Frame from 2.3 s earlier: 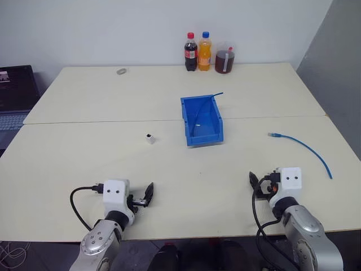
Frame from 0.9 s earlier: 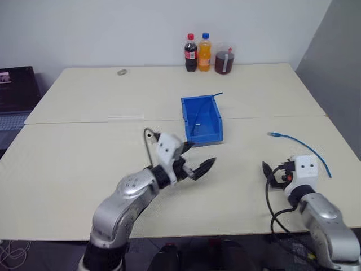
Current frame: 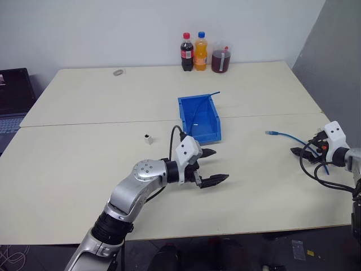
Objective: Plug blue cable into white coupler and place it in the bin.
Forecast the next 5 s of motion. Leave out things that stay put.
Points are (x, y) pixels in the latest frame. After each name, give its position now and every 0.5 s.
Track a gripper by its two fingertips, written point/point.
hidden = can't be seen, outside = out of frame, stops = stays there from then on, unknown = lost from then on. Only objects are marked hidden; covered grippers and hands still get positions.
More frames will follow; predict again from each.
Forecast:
blue network cable: (301, 146) (297, 145) (277, 152) (246, 163) (215, 174) (209, 176) (209, 176) (209, 176) (219, 160) (242, 133) (253, 132)
left gripper: (217, 152)/(229, 176) (214, 149)/(227, 173) (200, 157)/(214, 179) (177, 172)/(195, 191) (154, 187)/(175, 203) (154, 186)/(172, 199) (163, 180)/(173, 192) (171, 174)/(175, 184) (178, 164)/(180, 169) (195, 151)/(197, 153) (203, 153)/(204, 155)
right gripper: (290, 148)/(309, 141) (294, 147)/(302, 143) (278, 152)/(280, 152) (247, 161)/(248, 164) (217, 170)/(216, 177) (215, 170)/(211, 182) (223, 168)/(216, 183) (230, 166)/(221, 184) (230, 162)/(220, 180) (221, 159)/(213, 169) (211, 149)/(206, 155)

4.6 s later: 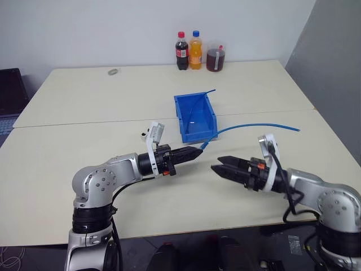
blue network cable: (248, 128) (254, 133) (253, 134) (255, 132) (256, 130) (258, 128) (260, 126) (262, 124) (265, 125) (265, 121) (253, 130)
white coupler: (145, 137) (145, 137) (145, 137) (145, 137) (145, 137) (145, 137) (145, 137) (145, 137) (152, 138) (168, 142) (182, 155)
left gripper: (201, 149)/(203, 151) (203, 154)/(205, 156) (202, 156)/(204, 158) (193, 153)/(197, 158) (185, 151)/(191, 159) (167, 146)/(177, 157) (151, 142)/(165, 152) (138, 137)/(155, 146) (148, 138)/(159, 144) (166, 141)/(173, 147) (180, 153)/(186, 160)
right gripper: (217, 159)/(210, 167) (210, 146)/(205, 152) (203, 152)/(201, 155) (206, 151)/(204, 153) (209, 149)/(207, 151) (212, 146)/(210, 148) (214, 143)/(212, 145) (216, 140)/(214, 142) (219, 139)/(216, 141) (218, 136)/(216, 139) (209, 147)/(207, 151)

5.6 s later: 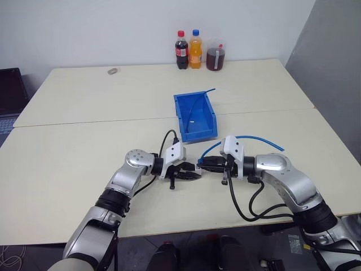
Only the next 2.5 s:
blue network cable: (239, 141) (236, 145) (235, 147) (234, 148) (250, 94) (238, 98)
white coupler: (198, 171) (197, 174) (197, 175) (196, 176) (201, 123) (196, 120)
left gripper: (197, 167)/(201, 176) (196, 171)/(201, 180) (196, 171)/(200, 180) (195, 171)/(200, 181) (185, 139)/(196, 158) (167, 127)/(185, 142)
right gripper: (199, 160)/(197, 165) (199, 164)/(197, 169) (197, 165)/(196, 171) (196, 167)/(194, 172) (207, 111)/(204, 114) (206, 103)/(204, 105)

